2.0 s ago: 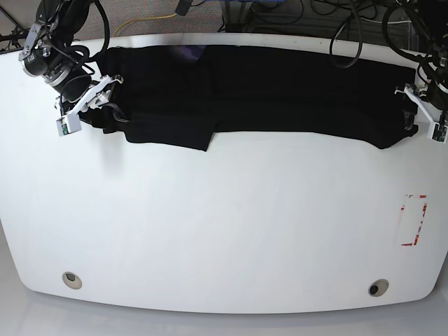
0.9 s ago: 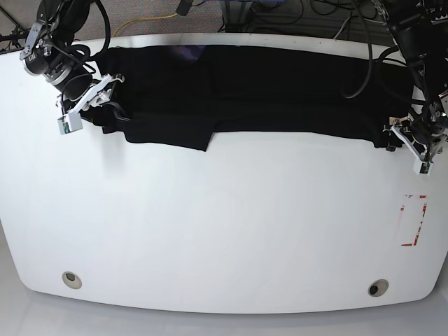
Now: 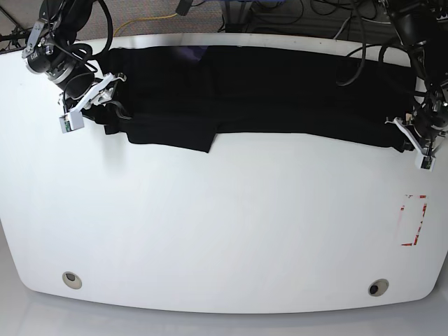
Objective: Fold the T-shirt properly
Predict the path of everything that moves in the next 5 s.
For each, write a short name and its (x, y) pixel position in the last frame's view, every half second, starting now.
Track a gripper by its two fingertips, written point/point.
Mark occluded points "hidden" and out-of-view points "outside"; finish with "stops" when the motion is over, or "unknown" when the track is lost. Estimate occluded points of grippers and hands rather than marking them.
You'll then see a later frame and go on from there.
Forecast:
robot's left gripper: (407, 154)/(406, 154) (425, 131)/(424, 130) (426, 105)/(406, 97) (434, 112)/(412, 106) (416, 100)/(395, 95) (416, 100)/(395, 94) (416, 100)/(394, 94) (415, 100)/(394, 94) (413, 99)/(392, 94) (413, 104)/(392, 99) (413, 104)/(392, 99)
robot's right gripper: (129, 119)/(109, 124) (129, 119)/(109, 124) (129, 119)/(109, 124) (113, 126)/(93, 129) (142, 147)/(123, 151) (152, 152)/(132, 156) (172, 151)/(154, 156) (160, 152)/(159, 152) (160, 124)/(160, 125) (153, 93)/(152, 93) (134, 80)/(110, 86)

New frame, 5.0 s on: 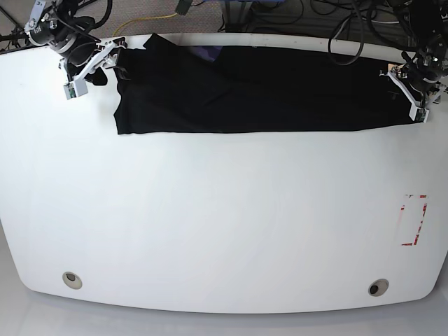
black T-shirt with sun print: (260, 90) (261, 90) (262, 90) (262, 90) (262, 90) (259, 90) (238, 90) (225, 90) (221, 90) stops
robot's left gripper: (413, 104)/(392, 99) (422, 112)/(402, 110) (446, 103)/(421, 106) (432, 97)/(409, 101) (418, 106)/(404, 107) (408, 103)/(406, 103) (348, 105)/(345, 103) (303, 112)/(301, 110) (279, 117)/(277, 115) (260, 122)/(242, 104) (316, 127)/(304, 118)
robot's right gripper: (132, 80)/(109, 86) (176, 85)/(156, 95) (171, 95)/(152, 100) (169, 97)/(150, 103) (168, 97)/(150, 103) (168, 97)/(150, 103) (166, 94)/(146, 100) (166, 94)/(146, 100) (166, 95)/(146, 101) (165, 100)/(144, 108) (145, 113)/(122, 120)

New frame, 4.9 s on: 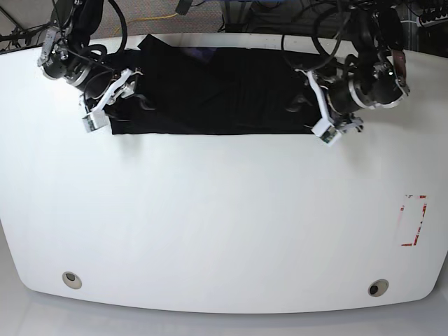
black T-shirt with sun print: (220, 90) (220, 90) (220, 90) (218, 94) (203, 111) (200, 119) (202, 123) stops
robot's left gripper: (293, 127)/(277, 111) (336, 113)/(334, 111) (334, 104)/(332, 103) (333, 103)/(330, 102) (295, 120)/(292, 120) (254, 119)/(252, 118) (256, 123)/(253, 122) (305, 142)/(302, 141) (363, 119)/(360, 118) (363, 104)/(360, 103) (357, 116)/(355, 115)
robot's right gripper: (158, 107)/(136, 116) (94, 109)/(74, 108) (129, 98)/(111, 97) (143, 105)/(141, 104) (136, 125)/(134, 125) (197, 150)/(195, 151) (230, 130)/(204, 150) (249, 118)/(222, 141) (231, 131)/(202, 150) (261, 147)/(233, 165) (260, 133)/(233, 154)

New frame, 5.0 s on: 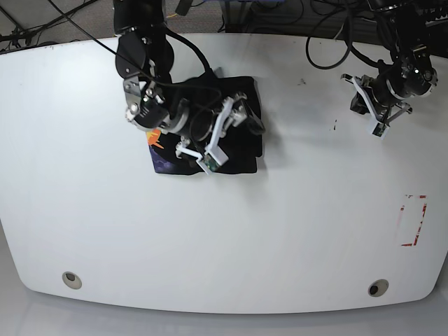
black T-shirt with sun print: (204, 126) (204, 126) (204, 125) (204, 125) (204, 124) (208, 130) (267, 151) (283, 157) (283, 157) (290, 152) (291, 145)
robot's left gripper: (357, 116)/(355, 115) (342, 123)/(339, 122) (317, 144)/(315, 142) (263, 133)/(262, 130) (237, 119)/(236, 115) (246, 135)/(245, 133) (305, 187)/(303, 184) (291, 147)/(289, 144) (310, 122)/(307, 120) (326, 128)/(324, 126) (333, 157)/(330, 155)
robot's right gripper: (260, 133)/(233, 154) (253, 95)/(228, 116) (280, 84)/(258, 111) (208, 139)/(182, 157) (178, 166)/(167, 170) (173, 147)/(162, 153) (183, 152)/(171, 160) (220, 152)/(210, 161) (242, 173)/(232, 180) (252, 150)/(242, 156) (259, 119)/(249, 126)

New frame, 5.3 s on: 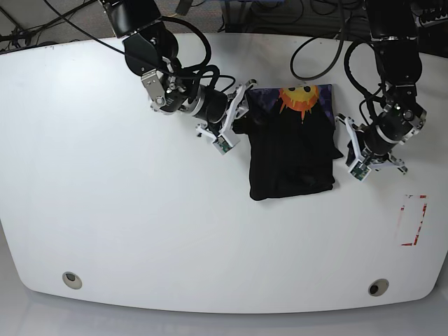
black T-shirt with sun print: (291, 141) (291, 141) (306, 148) (331, 148) (399, 126) (446, 110) stops
robot's left gripper: (350, 170)/(347, 167) (325, 175)/(305, 162) (295, 150)/(266, 138) (344, 151)/(316, 143) (447, 129)/(424, 118) outside (419, 168)/(393, 163) (365, 121)/(337, 117) (357, 35)/(330, 32) outside outside
robot's right gripper: (266, 122)/(256, 130) (216, 158)/(205, 164) (204, 155)/(193, 160) (203, 155)/(192, 160) (208, 154)/(197, 159) (210, 153)/(199, 159) (174, 164)/(161, 171) (145, 117)/(132, 122) (143, 42)/(129, 46) outside outside

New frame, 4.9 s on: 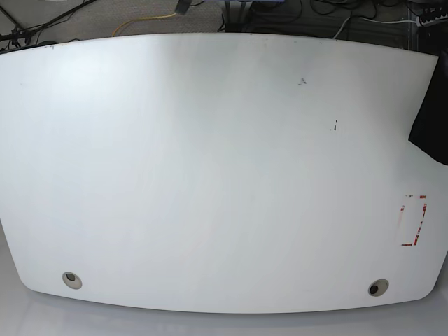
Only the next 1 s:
robot's left gripper: outside outside (316, 11)/(303, 10)
robot's right gripper: outside outside (167, 9)/(157, 8)

